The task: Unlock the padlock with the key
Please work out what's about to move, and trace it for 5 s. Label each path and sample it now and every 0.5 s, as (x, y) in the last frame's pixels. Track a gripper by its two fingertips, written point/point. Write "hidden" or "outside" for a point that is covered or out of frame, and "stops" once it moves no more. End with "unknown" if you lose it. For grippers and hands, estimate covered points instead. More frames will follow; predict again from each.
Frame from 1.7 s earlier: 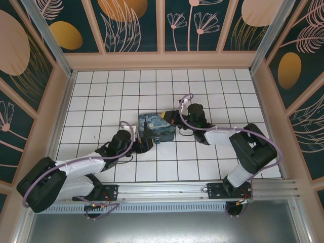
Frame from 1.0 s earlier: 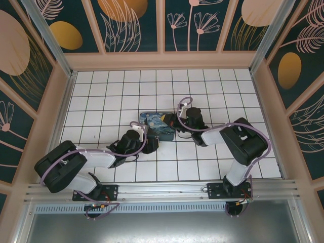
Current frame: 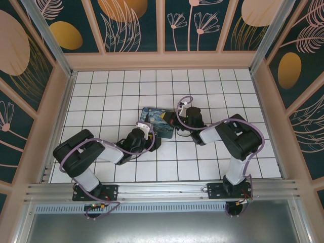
Starry Night tin lockbox: (157, 123) (157, 122) (158, 122) (158, 121) (158, 121) (159, 121) (160, 120) (162, 120) stops
small key with blue head: (155, 136) (155, 135) (155, 135) (155, 135) (155, 135) (158, 134) (161, 133) (164, 132) (166, 131) stops
robot's left gripper: (153, 137)/(161, 139) (157, 136)/(164, 138) (159, 136)/(166, 137) (159, 136)/(166, 137) (159, 136)/(165, 137) (160, 136)/(162, 136) (162, 134)/(163, 134) (164, 134)/(165, 134) stops
robot's right gripper: (162, 116)/(162, 116) (162, 115)/(162, 115) (162, 115)/(162, 115) (162, 115)/(162, 115) (162, 115)/(162, 115) (162, 115)/(162, 115) (165, 111)/(165, 111) (171, 126)/(171, 126) (176, 139)/(176, 139) (176, 138)/(176, 138) (174, 134)/(174, 134)

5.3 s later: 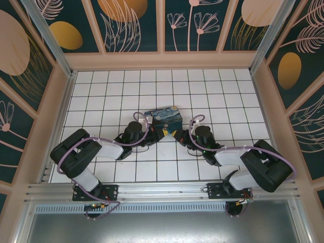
small key with blue head: (167, 130) (166, 129) (166, 129) (166, 129) (165, 127) (165, 125) (165, 124) (165, 123) (165, 122) stops
robot's left gripper: (166, 133)/(166, 133) (166, 133)/(166, 133) (166, 133)/(166, 133) (166, 132)/(166, 132) (165, 131)/(166, 131) (165, 129)/(165, 129) (165, 127)/(165, 127) (165, 127)/(165, 126) stops
robot's right gripper: (173, 133)/(173, 133) (174, 133)/(174, 133) (174, 133)/(174, 133) (173, 133)/(173, 133) (173, 130)/(173, 130) (172, 128)/(172, 128) (172, 126)/(172, 126) (172, 125)/(172, 125) (172, 124)/(172, 124) (171, 122)/(171, 122) (170, 121)/(170, 121)

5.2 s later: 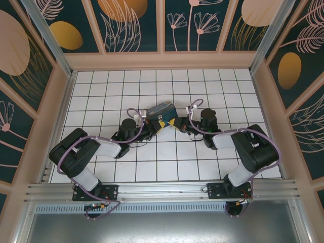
Starry Night tin lockbox: (161, 115) (161, 115) (161, 116) (161, 116) (161, 117) (161, 117) (160, 117) (159, 117) (155, 118) (152, 118) (151, 118)
small key with blue head: (163, 120) (163, 121) (164, 122) (164, 122) (164, 123) (164, 123) (163, 122) (161, 123) (159, 126) (156, 130) (156, 131)
robot's left gripper: (164, 125)/(164, 125) (164, 126)/(164, 125) (164, 127)/(164, 126) (164, 127)/(164, 127) (164, 128)/(164, 128) (165, 128)/(165, 128) (164, 126)/(164, 126) (164, 127)/(164, 127) (167, 134)/(167, 134) (155, 134)/(162, 133) (148, 137)/(159, 137)
robot's right gripper: (170, 122)/(170, 122) (170, 122)/(170, 122) (170, 124)/(170, 124) (170, 124)/(170, 124) (170, 124)/(170, 124) (170, 123)/(170, 123) (170, 122)/(170, 122) (169, 122)/(169, 122) (163, 122)/(163, 122) (165, 108)/(165, 108) (162, 107)/(162, 107)

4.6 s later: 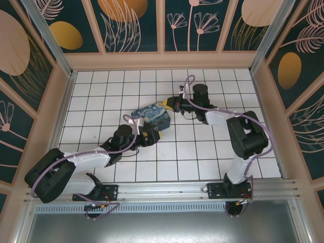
Starry Night tin lockbox: (151, 118) (151, 118) (150, 116) (150, 113) stops
small key with blue head: (156, 131) (156, 131) (153, 130) (149, 127) (147, 125) (147, 124) (146, 124) hidden hidden hidden hidden
robot's left gripper: (152, 135)/(161, 134) (148, 138)/(159, 138) (148, 132)/(159, 133) (148, 128)/(160, 130) (151, 125)/(161, 126) (150, 125)/(159, 124) (150, 125)/(159, 124) (149, 126)/(156, 124) (150, 124)/(156, 121) (150, 124)/(153, 122) (150, 123)/(151, 123)
robot's right gripper: (164, 103)/(164, 104) (161, 108)/(161, 108) (160, 109)/(160, 109) (159, 109)/(159, 109) stops

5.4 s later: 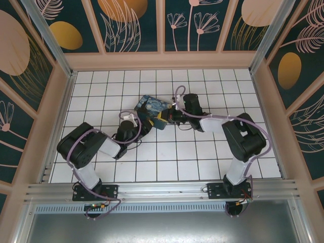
robot's right gripper: (158, 116)/(158, 116) (160, 132)/(160, 132) (160, 129)/(160, 129) (162, 130)/(162, 130) (161, 129)/(161, 129) (159, 126)/(159, 126) (158, 125)/(158, 125) (157, 125)/(157, 125) (157, 124)/(157, 124) (162, 128)/(162, 128) (158, 124)/(158, 124)

